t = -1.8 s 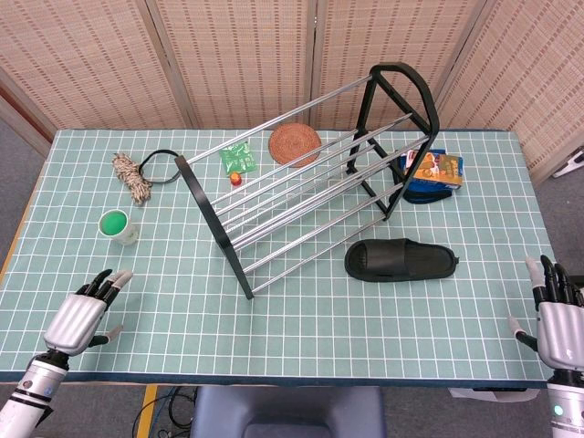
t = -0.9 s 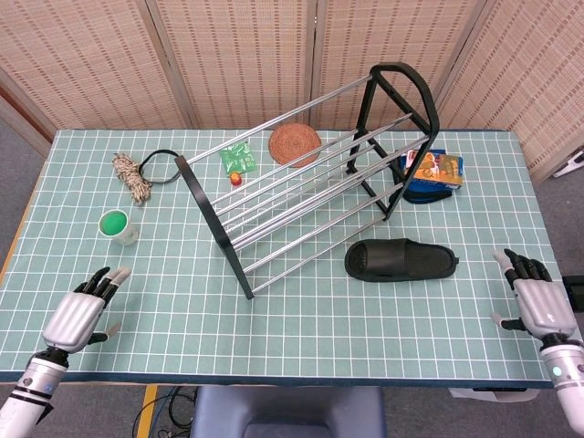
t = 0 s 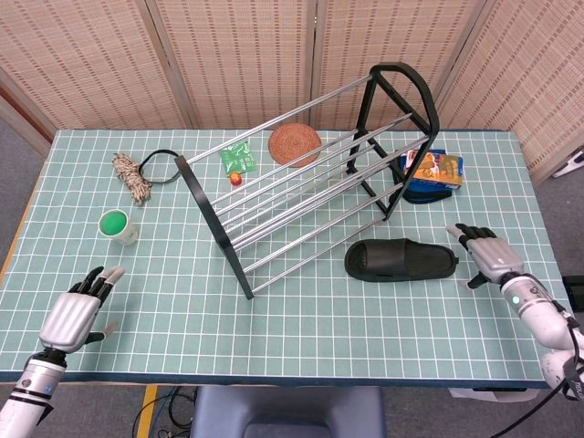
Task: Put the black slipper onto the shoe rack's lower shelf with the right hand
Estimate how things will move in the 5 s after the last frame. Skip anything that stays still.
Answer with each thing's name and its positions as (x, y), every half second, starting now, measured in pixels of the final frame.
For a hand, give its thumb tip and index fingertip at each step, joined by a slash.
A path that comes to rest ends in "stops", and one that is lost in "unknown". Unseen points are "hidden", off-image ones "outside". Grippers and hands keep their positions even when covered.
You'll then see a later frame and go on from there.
black slipper: (401, 260) (401, 260) (401, 260) (401, 260) (399, 259) (405, 264) (392, 258) (373, 253) (355, 250) (347, 245) (341, 240)
left robot hand: (116, 323)/(123, 268) (114, 323)/(122, 268) (115, 323)/(122, 268) (115, 323)/(120, 267) (116, 323)/(122, 268) (118, 323)/(127, 269) (113, 322)/(120, 267) (108, 322)/(112, 266) (101, 321)/(102, 264) (90, 326)/(86, 267) (86, 333)/(79, 272)
right robot hand: (462, 284)/(447, 227) (443, 281)/(428, 229) (438, 281)/(421, 230) (432, 281)/(417, 233) (431, 280)/(419, 237) (436, 287)/(422, 243) (422, 282)/(412, 238) (404, 276)/(391, 232) (386, 270)/(370, 227) (379, 265)/(364, 222) (373, 259)/(359, 217)

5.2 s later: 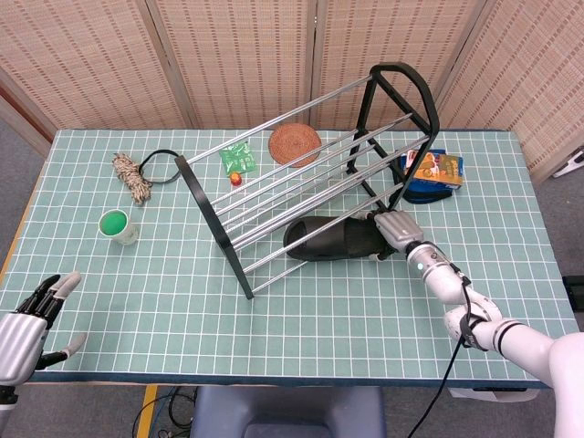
black slipper: (339, 238) (329, 236) (328, 235) (327, 233) stops
left robot hand: (85, 334)/(79, 274) (78, 329)/(71, 267) (77, 328)/(68, 266) (78, 328)/(70, 267) (78, 328)/(70, 267) (80, 327)/(73, 267) (84, 326)/(78, 266) (82, 326)/(76, 266) stops
right robot hand: (370, 257)/(357, 215) (361, 255)/(350, 212) (360, 251)/(347, 205) (362, 250)/(345, 201) (373, 262)/(351, 210) (392, 274)/(368, 220) (424, 287)/(407, 230) (412, 274)/(401, 219) (405, 270)/(388, 216) (400, 270)/(380, 217) (395, 271)/(377, 219)

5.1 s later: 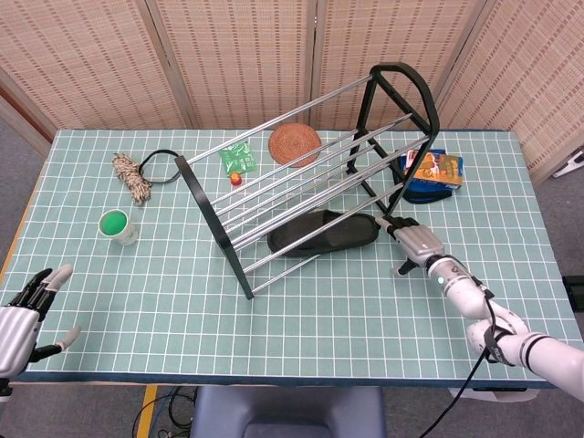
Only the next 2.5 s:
black slipper: (322, 233) (317, 229) (307, 222) (306, 213) stops
left robot hand: (79, 327)/(71, 266) (77, 327)/(68, 266) (58, 332)/(40, 269) (45, 337)/(18, 274) (39, 336)/(10, 273) (56, 329)/(35, 267)
right robot hand: (394, 271)/(376, 219) (389, 281)/(370, 227) (383, 290)/(361, 237) (376, 295)/(351, 243) (376, 299)/(348, 250) (421, 291)/(406, 235)

